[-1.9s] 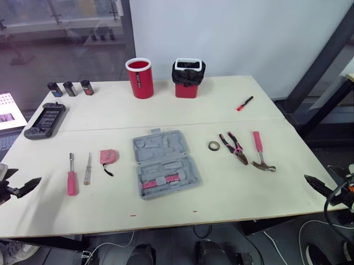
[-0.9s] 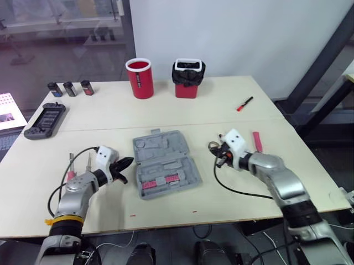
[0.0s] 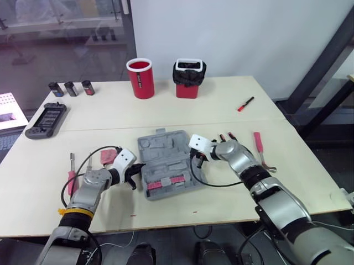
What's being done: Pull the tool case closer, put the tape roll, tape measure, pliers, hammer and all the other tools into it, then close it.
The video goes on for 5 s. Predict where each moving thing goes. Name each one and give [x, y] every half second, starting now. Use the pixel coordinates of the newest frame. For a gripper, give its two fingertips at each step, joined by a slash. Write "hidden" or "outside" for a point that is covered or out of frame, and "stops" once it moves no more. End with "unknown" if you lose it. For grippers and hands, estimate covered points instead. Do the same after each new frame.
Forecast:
grey tool case: [171, 165] [169, 184] [167, 200] [169, 201] [178, 200] [181, 200] [179, 199] stops
black tape roll: hidden hidden [211, 147] [212, 147] [219, 149] [220, 149] [216, 148] stops
left gripper: [144, 164]/[145, 165] [141, 180]/[142, 181] [138, 193]/[139, 194] [140, 195]/[141, 196] [149, 193]/[150, 195] [148, 193]/[150, 195] [112, 192]/[116, 194] [28, 185]/[43, 189] [24, 190]/[48, 196] [115, 169]/[129, 184] [126, 161]/[139, 181]
right gripper: [191, 155]/[191, 156] [193, 173]/[193, 175] [195, 189]/[194, 190] [196, 190]/[196, 192] [205, 190]/[204, 192] [213, 189]/[212, 191] [249, 185]/[244, 188] [329, 176]/[308, 184] [326, 180]/[306, 187] [235, 143]/[219, 156] [213, 138]/[204, 151]

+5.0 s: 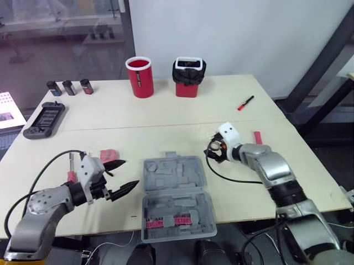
grey tool case: [178, 198] [176, 198] [174, 198] [173, 198] [173, 198] stops
black tape roll: [215, 146] [214, 145] [211, 145] [205, 145] [194, 146] [149, 165] [142, 168] stops
pink tape measure: [108, 156] [107, 157] [106, 157] [105, 158] [104, 158] [103, 158] [103, 158] [102, 159] stops
left gripper: [126, 161]/[139, 181] [133, 158]/[146, 178] [134, 157]/[148, 178] [132, 158]/[145, 177] [127, 159]/[139, 178] [101, 172]/[114, 189] [105, 172]/[119, 190] [106, 171]/[120, 189] stops
right gripper: [213, 138]/[204, 151] [210, 140]/[202, 154] [208, 141]/[204, 150] [203, 142]/[201, 147] [194, 144]/[191, 147] [147, 161]/[145, 165] [138, 164]/[137, 167] [139, 162]/[138, 166] [139, 163]/[138, 167] [140, 161]/[137, 167] [141, 159]/[137, 166]

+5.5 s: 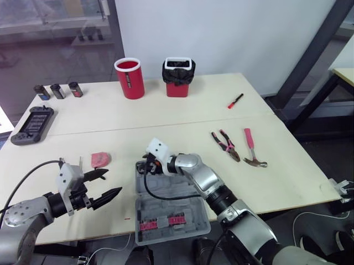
black tape roll: [142, 168] [142, 168] [142, 168] [142, 168] [142, 168] [143, 168] [146, 169] [144, 170] [144, 171] [147, 170] [150, 169]
pink tape measure: [100, 160] [100, 160] [100, 160] [100, 160] [100, 160] [101, 159] [103, 159] [100, 161] [100, 162] [104, 160] [108, 158]
left gripper: [109, 170]/[122, 187] [109, 170]/[122, 187] [109, 171]/[122, 188] [109, 170]/[122, 188] [108, 170]/[122, 187] [108, 167]/[122, 183] [38, 180]/[60, 190] [3, 203]/[17, 211] [32, 206]/[50, 214] [68, 184]/[88, 187] [94, 168]/[109, 167]
right gripper: [143, 157]/[137, 166] [141, 157]/[135, 166] [139, 157]/[134, 166] [141, 161]/[138, 167] [141, 165]/[139, 168] [144, 148]/[140, 154] [235, 152]/[224, 158] [334, 194]/[314, 200] [302, 172]/[282, 184] [237, 155]/[224, 175] [197, 148]/[188, 173]

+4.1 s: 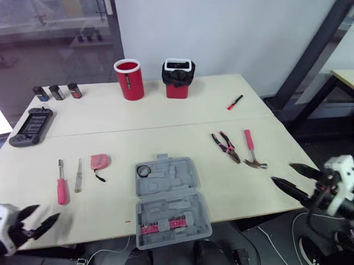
pink tape measure: [100, 162] [105, 159] [108, 158] [108, 158] [106, 172] [103, 195] [100, 212] [99, 205] [99, 205] [101, 203] [106, 201]
left gripper: [40, 205]/[60, 213] [75, 179]/[95, 180] [96, 169]/[109, 167] [101, 168]/[105, 168] [100, 183]/[103, 183] [100, 208]/[102, 209] [97, 225]/[101, 230] [85, 209]/[95, 229] [86, 193]/[82, 220] [96, 196]/[92, 214] [98, 203]/[98, 210]
right gripper: [289, 164]/[270, 177] [223, 153]/[212, 175] [197, 148]/[188, 173] [198, 148]/[189, 171] [202, 148]/[192, 171] [206, 148]/[196, 171] [210, 148]/[200, 170] [211, 145]/[201, 167] [214, 142]/[202, 162] [220, 143]/[207, 162] [221, 142]/[208, 161]

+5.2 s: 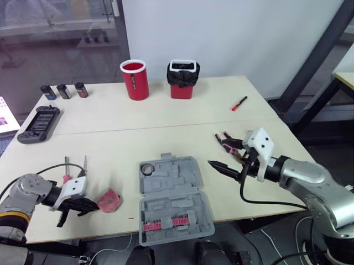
pink tape measure: [108, 201] [110, 200] [110, 200] [111, 200] [112, 197] [123, 186] [153, 179] [175, 177] [185, 176] [196, 171] [207, 166]
left gripper: [99, 207]/[100, 209] [100, 204]/[92, 231] [96, 178]/[91, 202] [113, 184]/[101, 208] [120, 185]/[108, 208] [126, 175]/[119, 198] [152, 168]/[151, 191] [172, 167]/[174, 190] [173, 168]/[176, 191] [160, 168]/[165, 194] [147, 169]/[154, 196]
right gripper: [221, 141]/[207, 161] [221, 140]/[208, 159] [221, 139]/[207, 159] [222, 139]/[209, 158] [224, 142]/[210, 160] [218, 146]/[204, 163] [196, 169]/[190, 177] [180, 181]/[177, 181] [181, 178]/[178, 174] [195, 172]/[192, 169] [209, 166]/[206, 163]

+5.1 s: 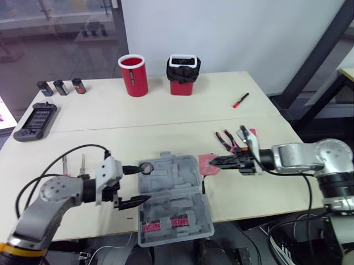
pink tape measure: [209, 165] [223, 184] [234, 199] [234, 199] [234, 199] [234, 198] [234, 198] [209, 163] [195, 158] [188, 162] [187, 163]
left gripper: [144, 169]/[152, 197] [137, 182]/[142, 211] [132, 192]/[135, 223] [133, 193]/[136, 223] [134, 194]/[137, 224] [134, 194]/[137, 224] [133, 192]/[138, 222] [129, 185]/[136, 212] [130, 183]/[137, 209] [131, 181]/[138, 207] [132, 179]/[140, 204]
right gripper: [211, 165]/[209, 162] [223, 183]/[220, 181] [232, 197]/[230, 197] [233, 191]/[233, 203] [234, 186]/[237, 209] [232, 186]/[235, 212] [231, 188]/[231, 209] [208, 152]/[206, 173] [194, 149]/[193, 167] [187, 154]/[187, 169] [186, 156]/[187, 171]

